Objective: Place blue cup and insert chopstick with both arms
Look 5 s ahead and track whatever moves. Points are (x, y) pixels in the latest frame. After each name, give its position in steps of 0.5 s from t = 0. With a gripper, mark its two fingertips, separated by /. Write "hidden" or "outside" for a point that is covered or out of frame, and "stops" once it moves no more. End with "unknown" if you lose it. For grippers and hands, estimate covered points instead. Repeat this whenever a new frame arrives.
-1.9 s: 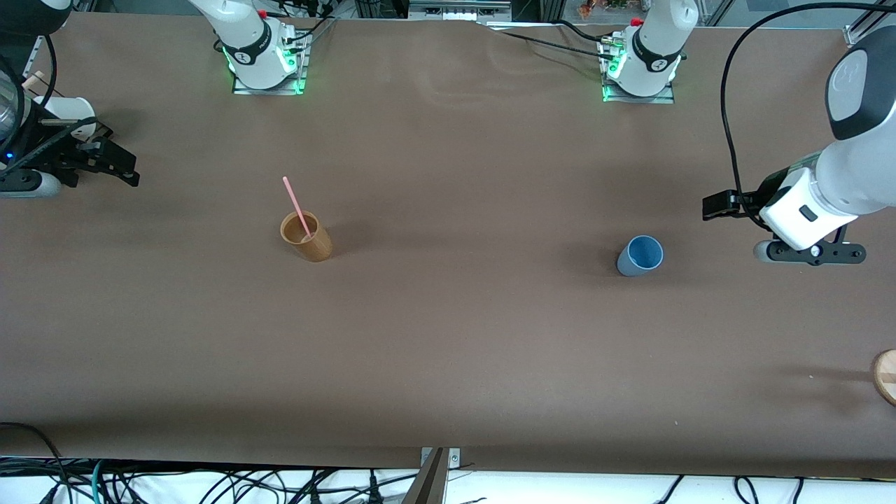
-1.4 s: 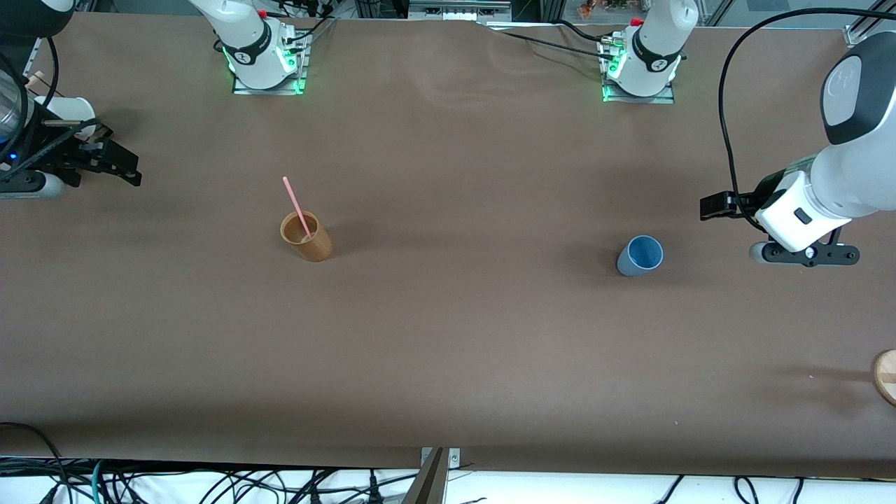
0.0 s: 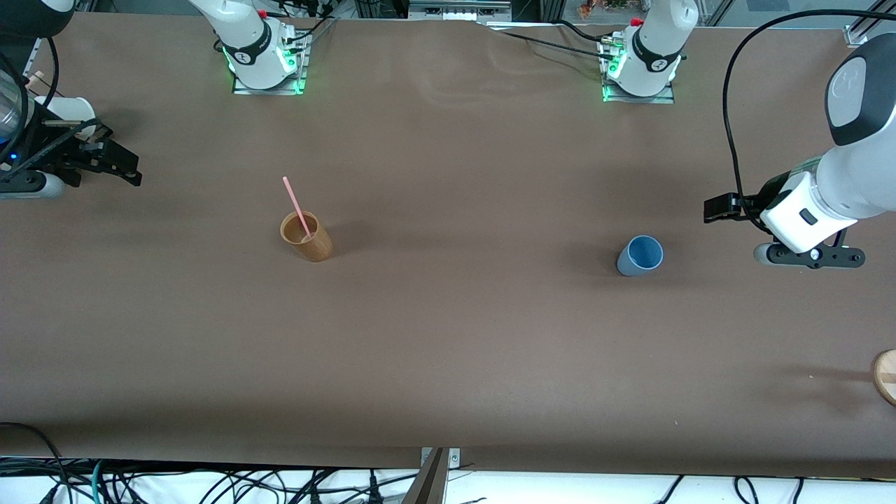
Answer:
blue cup: (640, 256) (640, 256) (640, 256) (640, 256) (640, 256) (641, 257) (644, 257) (595, 252) (530, 243) (461, 234) hidden
robot's left gripper: (707, 217)/(759, 220) (699, 239)/(747, 243) (678, 259)/(722, 264) (661, 261)/(702, 265) (649, 256)/(688, 261) (649, 255)/(675, 259) (659, 259)/(662, 259) (638, 261)/(640, 262) (554, 243)/(557, 243) (473, 229)/(475, 229) (447, 229)/(449, 229)

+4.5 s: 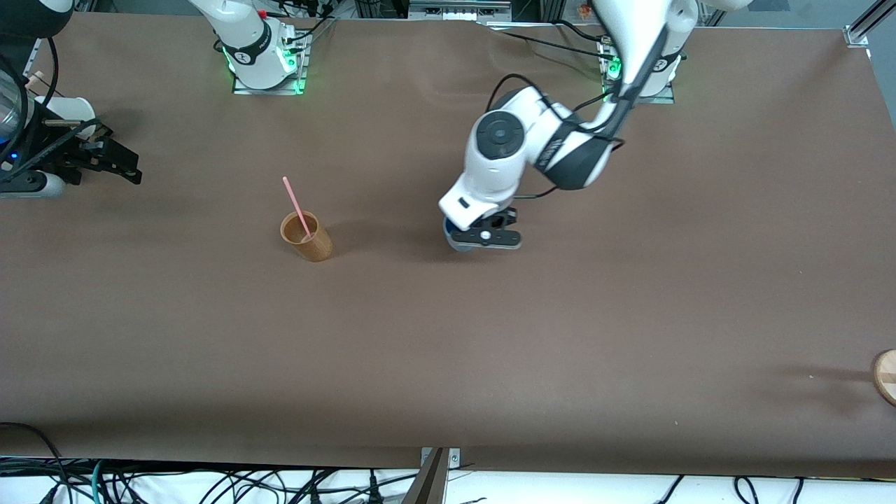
blue cup: (461, 234) hidden hidden hidden (435, 232) stops
pink chopstick: (300, 214) (300, 214) (300, 214) (300, 214) (300, 214) (300, 214) (300, 214) (303, 215) (301, 200) (298, 181) (363, 171)
robot's left gripper: (477, 229)/(479, 230) (447, 228)/(449, 228) (447, 233)/(449, 233) (433, 237)/(459, 237) (430, 236)/(474, 235) (510, 231)/(561, 228) (650, 218)/(705, 216) (738, 193)/(796, 193) (742, 167)/(800, 170) stops
robot's right gripper: (81, 179)/(137, 179) (81, 179)/(137, 179) (82, 179)/(137, 179) (90, 177)/(145, 176) (145, 182)/(197, 177) (237, 208)/(281, 203) (277, 204)/(312, 200) (294, 200)/(304, 199) (291, 197)/(295, 196) (288, 161)/(292, 160) (365, 150)/(369, 150)

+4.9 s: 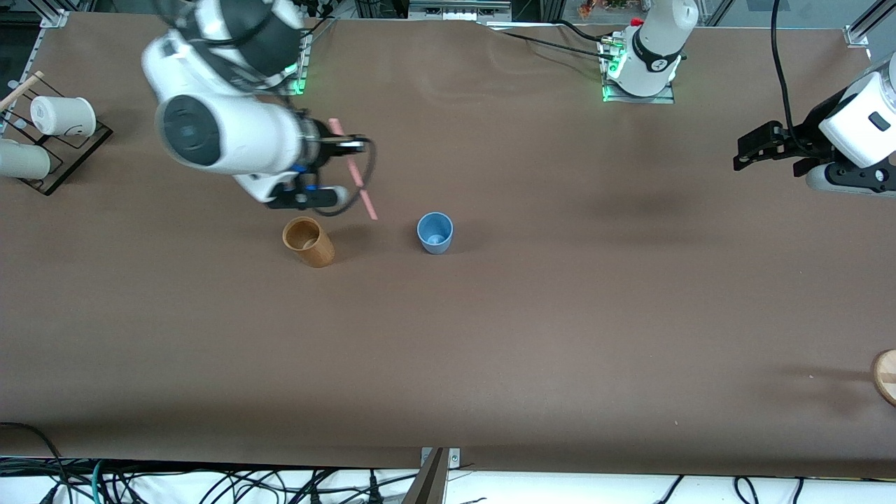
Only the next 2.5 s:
pink chopstick: (354, 169) (416, 182) (430, 206) stops
robot's right gripper: (349, 149)/(353, 148) (418, 163)/(422, 164) (421, 176)/(430, 177) (375, 198)/(415, 203) (228, 213)/(280, 216) (133, 195)/(184, 194)

